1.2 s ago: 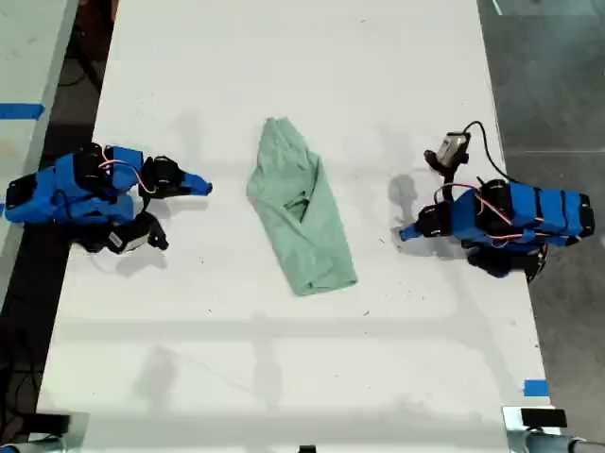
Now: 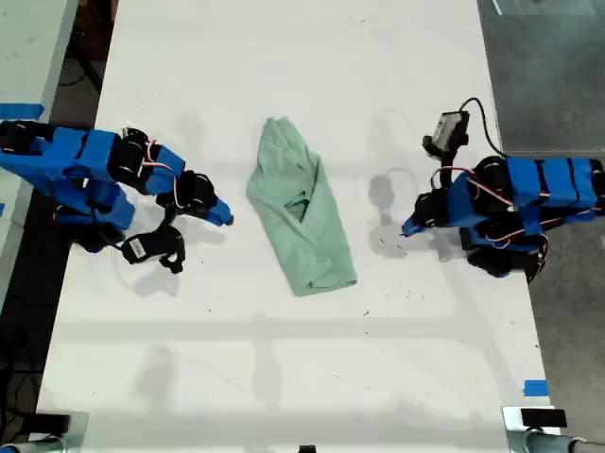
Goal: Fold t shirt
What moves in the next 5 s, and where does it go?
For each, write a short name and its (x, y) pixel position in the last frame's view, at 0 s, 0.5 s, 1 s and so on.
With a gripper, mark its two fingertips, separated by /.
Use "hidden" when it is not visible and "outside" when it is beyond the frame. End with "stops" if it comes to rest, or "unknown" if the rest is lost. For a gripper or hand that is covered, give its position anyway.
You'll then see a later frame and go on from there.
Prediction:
green t-shirt: (301, 209) (301, 209) (301, 209) (299, 209) (296, 209) (292, 212) (286, 222) (289, 193) (286, 186) stops
robot's left gripper: (227, 222)/(228, 222) (279, 282)/(290, 284) (290, 286)/(302, 290) (290, 283)/(291, 283) (284, 282)/(285, 282) (282, 284)/(282, 284) (271, 284)/(272, 285) (258, 198)/(259, 198) (247, 181)/(255, 181) (247, 153)/(254, 152) (209, 185)/(209, 185)
robot's right gripper: (408, 233)/(407, 233) (371, 256)/(350, 260) (368, 259)/(346, 264) (363, 267)/(343, 272) (346, 275)/(335, 279) (344, 278)/(341, 279) (324, 274)/(322, 275) (325, 179)/(323, 179) (328, 170)/(322, 170) (343, 147)/(329, 145) (400, 189)/(399, 189)

